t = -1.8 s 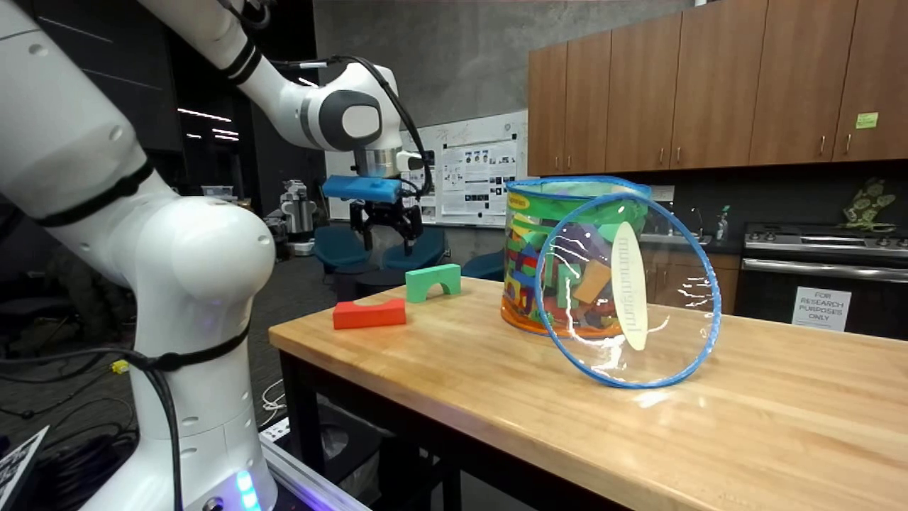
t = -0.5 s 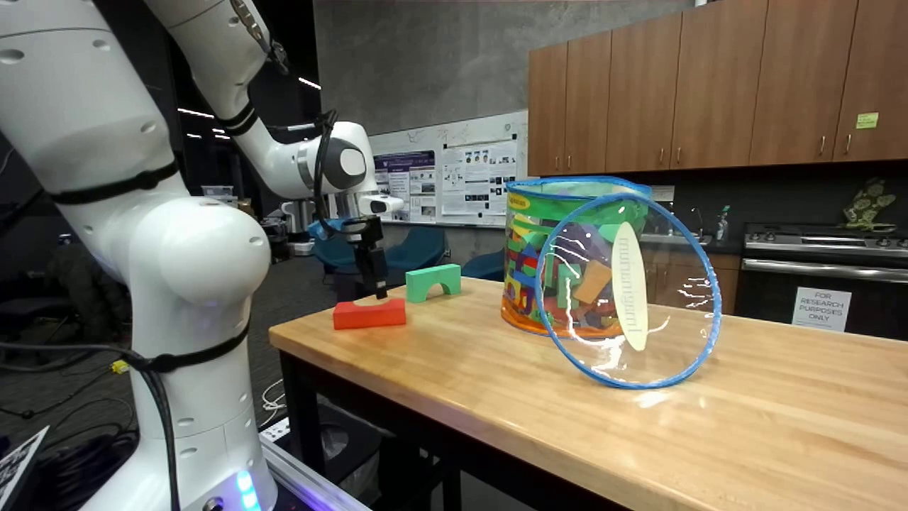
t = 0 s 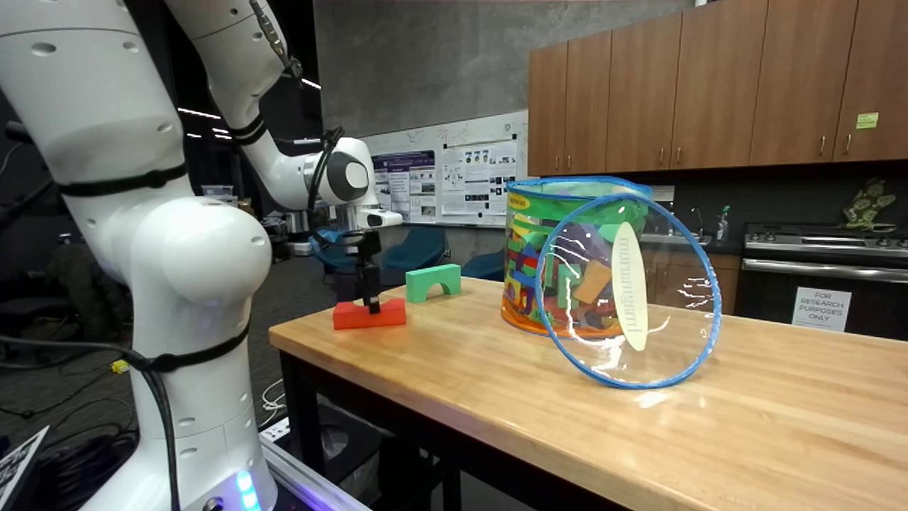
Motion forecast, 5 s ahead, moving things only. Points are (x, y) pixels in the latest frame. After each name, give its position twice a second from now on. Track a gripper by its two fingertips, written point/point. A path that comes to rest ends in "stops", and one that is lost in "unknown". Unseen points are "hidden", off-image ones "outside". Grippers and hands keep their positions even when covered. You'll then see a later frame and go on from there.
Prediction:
red arch block: (369, 314) (376, 307) (406, 285) (418, 273) (430, 261) (429, 267) (437, 270) (442, 276) (445, 280) (448, 282) (447, 289)
gripper: (375, 313)/(369, 306) (381, 306)/(377, 303) (413, 280)/(407, 281) (432, 260)/(426, 267) (436, 246)/(430, 256) (435, 250)/(429, 262) (441, 250)/(436, 264) (445, 256)/(441, 271) (446, 258)/(444, 274) (447, 261)/(445, 277) (447, 267)/(446, 282)

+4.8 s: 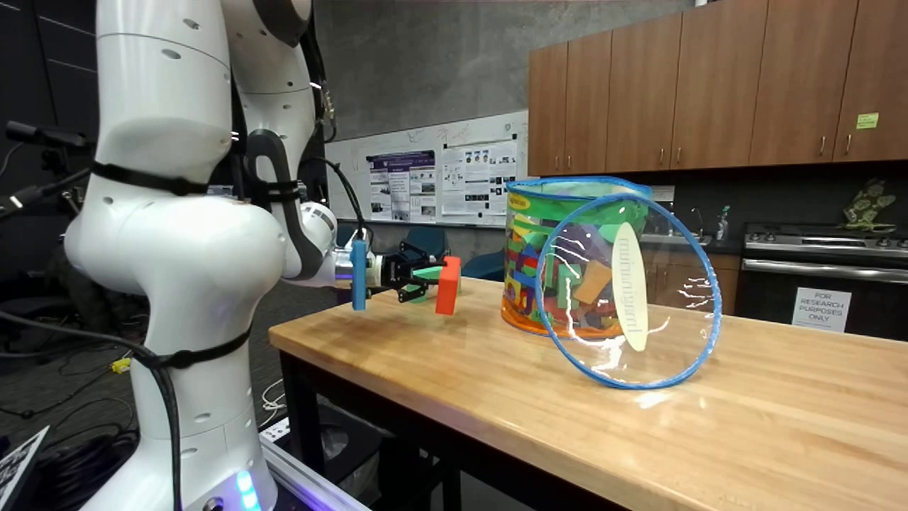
red arch block: (448, 285) (446, 293) (444, 301) stops
gripper: (447, 264)/(446, 280) (445, 271)/(443, 287) (442, 279)/(441, 295) (442, 283)/(441, 300) (432, 277)/(431, 305) (422, 271)/(417, 308) (392, 281)/(379, 314) (361, 289)/(340, 318) (372, 277)/(344, 297) (400, 290)/(364, 299) (412, 279)/(371, 281)

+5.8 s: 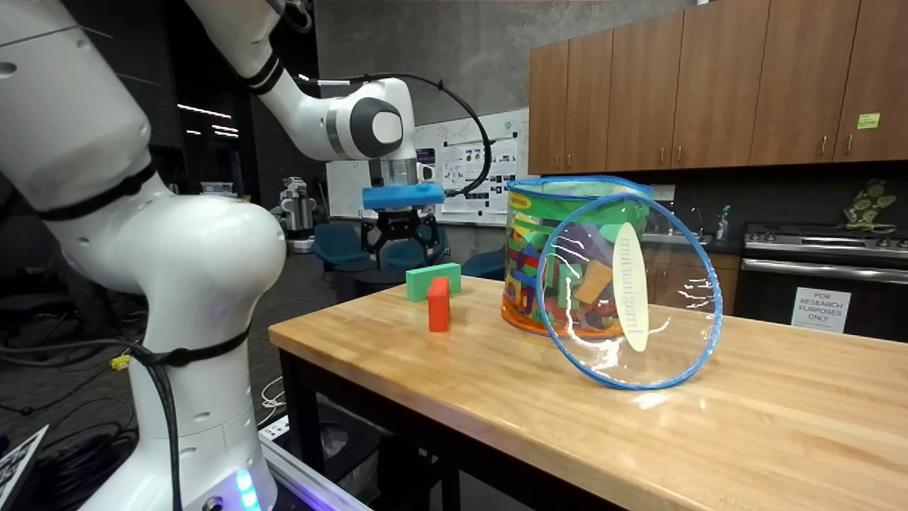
gripper: (424, 268)/(382, 273) (446, 271)/(407, 278) (449, 285)/(419, 292) (445, 286)/(436, 288) (444, 286)/(444, 286) (436, 290)/(436, 290) (422, 288)/(422, 288) (402, 280)/(401, 281) (427, 271)/(407, 276) (460, 271)/(421, 280) (460, 285)/(419, 292)

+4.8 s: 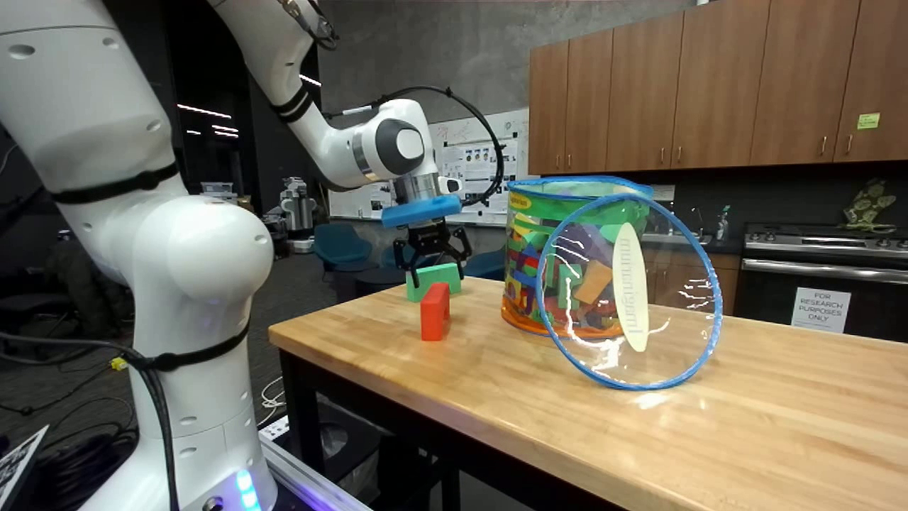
red arch block: (434, 311) (436, 311) (436, 310) (426, 307) (415, 304) (401, 303) (382, 305) (371, 300) (360, 296) stops
gripper: (461, 281)/(420, 288) (459, 292)/(419, 298) (448, 303)/(429, 306) (440, 300)/(422, 302) (424, 297)/(408, 297) (402, 298)/(388, 299) (382, 300)/(369, 300) (372, 295)/(360, 295) (358, 292)/(348, 292) (352, 288)/(342, 289) (359, 286)/(350, 287)

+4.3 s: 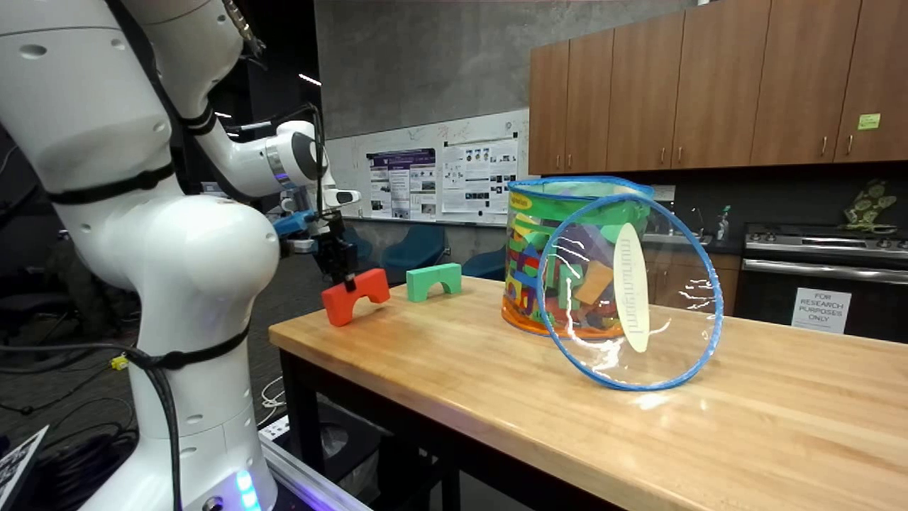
red arch block: (355, 295) (361, 295) (367, 294) (374, 293) (379, 292) (380, 292) (383, 292) (390, 293) (395, 294) (400, 295) (405, 296)
gripper: (352, 291)/(342, 292) (355, 285)/(346, 286) (364, 286)/(355, 287) (371, 284)/(363, 285) (375, 285)/(367, 285) (376, 286)/(368, 286) (380, 287)/(372, 286) (387, 287)/(379, 287) (395, 288)/(384, 288) (404, 290)/(392, 290) (410, 292)/(398, 291)

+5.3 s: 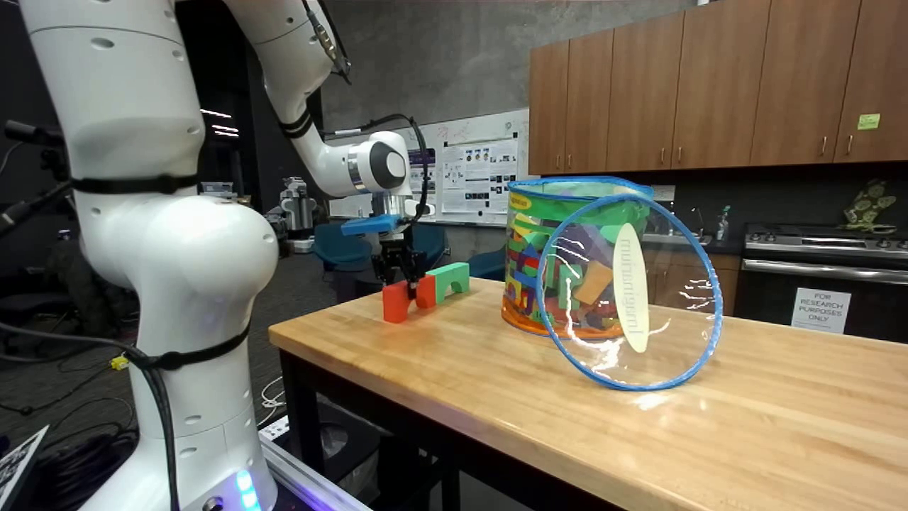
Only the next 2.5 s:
gripper: (412, 300)/(393, 300) (417, 297)/(386, 295) (419, 282)/(387, 279) (402, 263)/(370, 258) (390, 235)/(354, 228) (394, 214)/(353, 204)

